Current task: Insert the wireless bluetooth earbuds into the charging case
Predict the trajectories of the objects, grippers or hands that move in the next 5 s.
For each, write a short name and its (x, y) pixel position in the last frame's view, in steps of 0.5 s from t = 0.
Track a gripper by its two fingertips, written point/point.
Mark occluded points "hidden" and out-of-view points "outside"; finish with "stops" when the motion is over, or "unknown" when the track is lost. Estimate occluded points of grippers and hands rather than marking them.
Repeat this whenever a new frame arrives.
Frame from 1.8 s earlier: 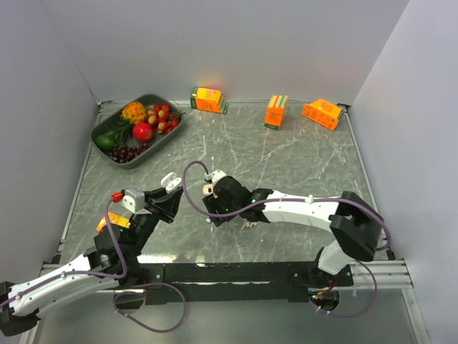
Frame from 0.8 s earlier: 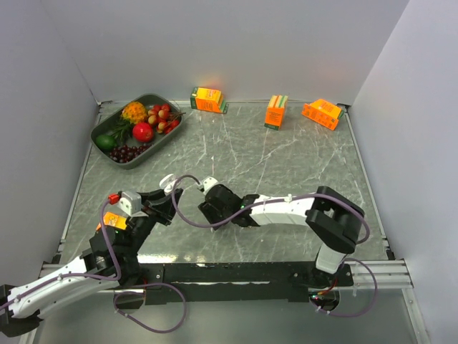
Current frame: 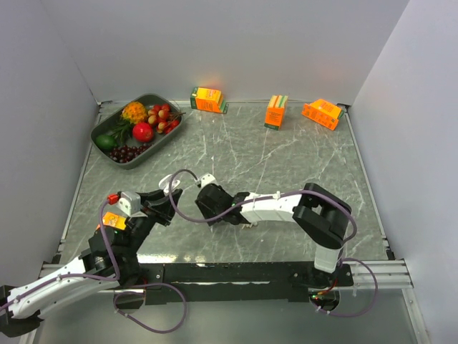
white charging case: (169, 183) (165, 183) (148, 180) (134, 180) stops
robot's left gripper: (176, 186)/(182, 189) (174, 185)/(180, 188) (153, 180)/(159, 182) (141, 181)/(148, 181) stops
robot's right gripper: (208, 216)/(220, 209) (209, 219)/(223, 212) (202, 215)/(212, 207) (198, 215)/(207, 207) (198, 214)/(205, 208) (202, 211)/(204, 209) (203, 214)/(213, 206) (205, 217)/(216, 210) (205, 216)/(214, 210) (207, 215)/(212, 211) (210, 214)/(213, 212)

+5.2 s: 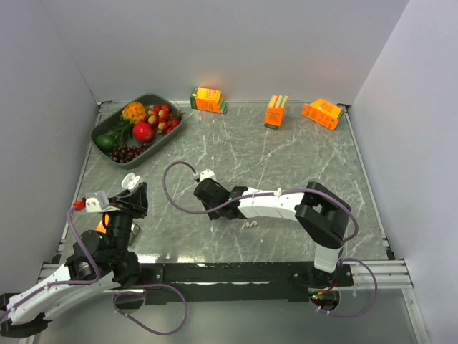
white charging case: (131, 181) (137, 178) (178, 174) (204, 172) (220, 171) stops
white earbud: hidden hidden (247, 151) (244, 155) (239, 160) (234, 161) (231, 162) (230, 164) stops
robot's left gripper: (138, 182)/(145, 182) (144, 180)/(151, 179) (186, 176)/(192, 178) (216, 177)/(221, 183) (225, 174)/(230, 179) stops
robot's right gripper: (210, 211)/(214, 209) (220, 189)/(224, 187) (239, 150)/(243, 149) (245, 153)/(250, 151) (236, 160)/(241, 158) (232, 160)/(236, 158) (229, 161)/(233, 159) (228, 164)/(233, 161) (228, 165)/(232, 162) (227, 167)/(232, 164) (231, 165)/(235, 162)

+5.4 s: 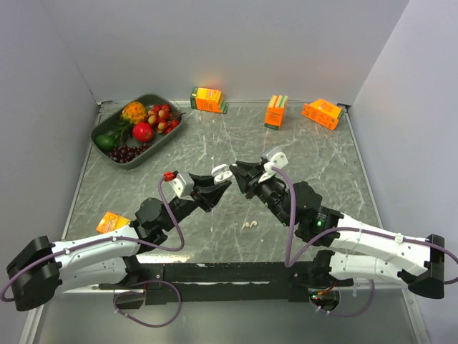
robot's right gripper: (231, 165)/(235, 162) (228, 166)/(232, 163) (227, 166)/(231, 163) (226, 166)/(231, 163) (226, 170)/(232, 165) (223, 173)/(236, 163) (234, 163)/(248, 155) (240, 162)/(257, 154) (234, 166)/(250, 157) (232, 168)/(248, 158) (230, 171)/(246, 160)

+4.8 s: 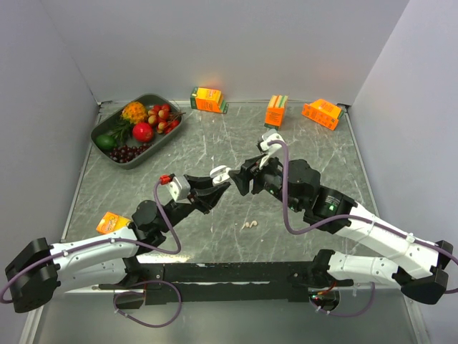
robot's right gripper: (229, 172)/(245, 161) (236, 163)/(253, 153) (232, 167)/(248, 156) (232, 169)/(248, 159) (234, 170)/(250, 160) (230, 176)/(245, 165) (231, 171)/(244, 160) (226, 179)/(236, 169) (228, 176)/(232, 173) stops

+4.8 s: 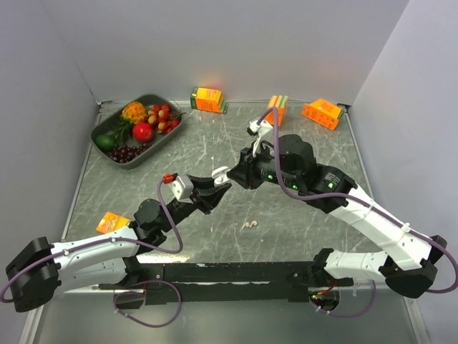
robot's right gripper: (228, 173)/(231, 171) (230, 170)/(234, 169) (234, 172)/(238, 172) (236, 163)/(241, 164) (234, 163)/(239, 163) (231, 165)/(236, 165) (233, 164)/(237, 165) (233, 166)/(238, 166) (232, 167)/(237, 167) stops

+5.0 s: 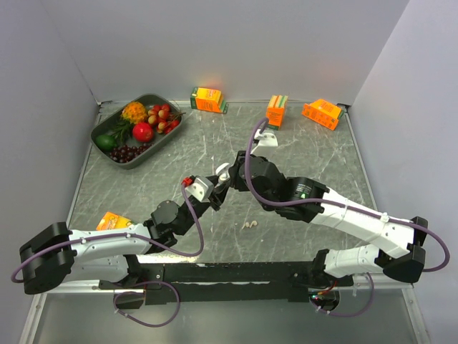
white earbud: hidden (230, 167) (230, 167) (230, 176) (231, 178) (231, 178) (231, 177) (230, 177) (229, 176) stops
robot's left gripper: (227, 174)/(233, 179) (227, 173)/(233, 178) (225, 172)/(232, 177) (228, 181)/(232, 187) (229, 182)/(234, 189) (229, 182)/(233, 189) (228, 181)/(233, 188) (227, 181)/(232, 187) stops
robot's right gripper: (230, 169)/(238, 169) (230, 170)/(240, 169) (243, 158)/(256, 157) (248, 155)/(260, 152) (238, 166)/(250, 161) (235, 171)/(246, 166) (234, 173)/(246, 167) (236, 173)/(248, 167) (235, 174)/(250, 168) (234, 176)/(248, 169) (230, 179)/(245, 172)

